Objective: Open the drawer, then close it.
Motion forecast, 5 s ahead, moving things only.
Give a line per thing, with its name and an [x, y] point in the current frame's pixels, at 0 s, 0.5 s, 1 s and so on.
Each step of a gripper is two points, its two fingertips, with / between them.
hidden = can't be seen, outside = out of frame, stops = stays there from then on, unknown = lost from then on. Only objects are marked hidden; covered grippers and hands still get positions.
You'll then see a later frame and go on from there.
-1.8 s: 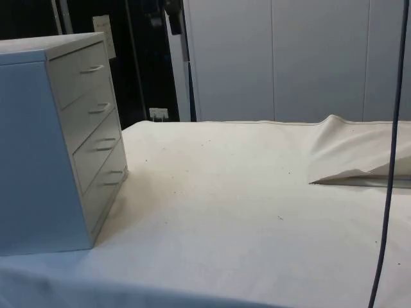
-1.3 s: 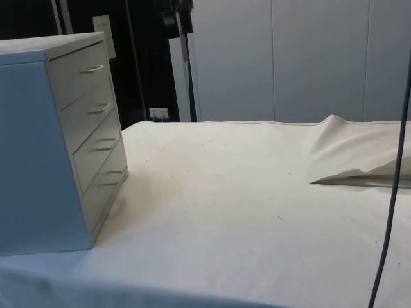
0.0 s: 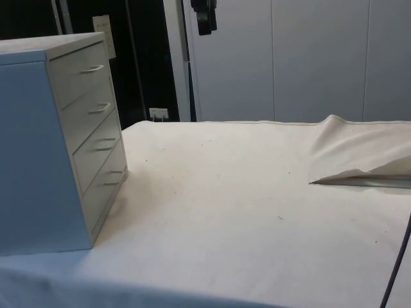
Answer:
black two-finger gripper: [204, 35]/[211, 30] [205, 34]/[207, 30] [204, 35]/[206, 30] [203, 35]/[205, 31] [199, 35]/[207, 30] [195, 35]/[208, 30] [187, 33]/[204, 28] [176, 33]/[199, 29] [166, 35]/[195, 32] [156, 37]/[191, 36] [147, 44]/[186, 43]

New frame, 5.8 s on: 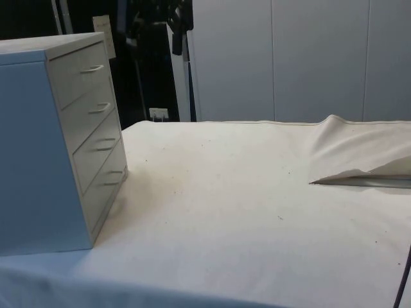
black two-finger gripper: [134, 55]/[177, 55] [125, 55]/[170, 57] [115, 55]/[162, 59] [108, 54]/[155, 61] [101, 53]/[150, 62] [100, 56]/[149, 67] [99, 61]/[147, 72] [96, 64]/[144, 77] [94, 65]/[142, 80] [92, 66]/[140, 82] [91, 67]/[139, 83]

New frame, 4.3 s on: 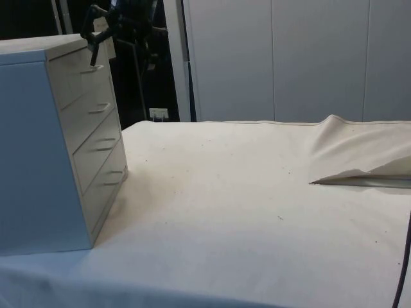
white metal drawer: [33, 75] [33, 75] [33, 75] [33, 75] [33, 75] [36, 76] [42, 76] [53, 76] [72, 74] [94, 73] [114, 72]
black two-finger gripper: [92, 66]/[141, 81] [91, 67]/[140, 83] [92, 67]/[139, 84] [93, 68]/[139, 86] [93, 68]/[139, 87] [98, 69]/[131, 85] [106, 71]/[121, 83] [117, 70]/[123, 80] [137, 67]/[143, 76] [161, 67]/[166, 77] [182, 66]/[187, 76]

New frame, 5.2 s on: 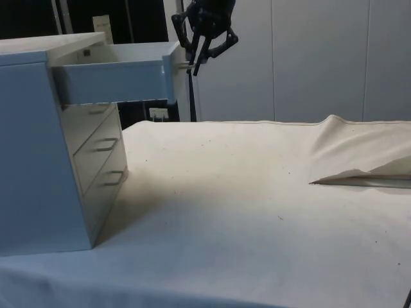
white metal drawer: [121, 71] [121, 71] [121, 70] [120, 80] [118, 88] [118, 88] [118, 88] [118, 88] [118, 88] [118, 88] [114, 85]
black two-finger gripper: [190, 65]/[195, 76] [189, 65]/[194, 75] [189, 64]/[193, 74] [183, 64]/[210, 79] [180, 67]/[224, 86] [189, 84]/[229, 99] [198, 101]/[233, 113] [210, 111]/[220, 115] [203, 108]/[207, 110] [192, 103]/[195, 106] [185, 99]/[189, 101]

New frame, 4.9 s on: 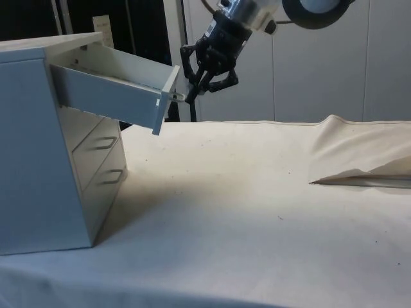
white metal drawer: [115, 87] [110, 81] [101, 75] [90, 71] [76, 71] [62, 73] [47, 74] [35, 74] stops
black two-finger gripper: [187, 101]/[191, 104] [180, 88]/[184, 91] [170, 75]/[173, 78] [157, 66]/[160, 69] [141, 67]/[144, 70] [124, 67]/[128, 70] [108, 66]/[111, 68] [98, 64]/[101, 67] [114, 62]/[118, 65] [132, 60]/[136, 63] [139, 58]/[143, 61]

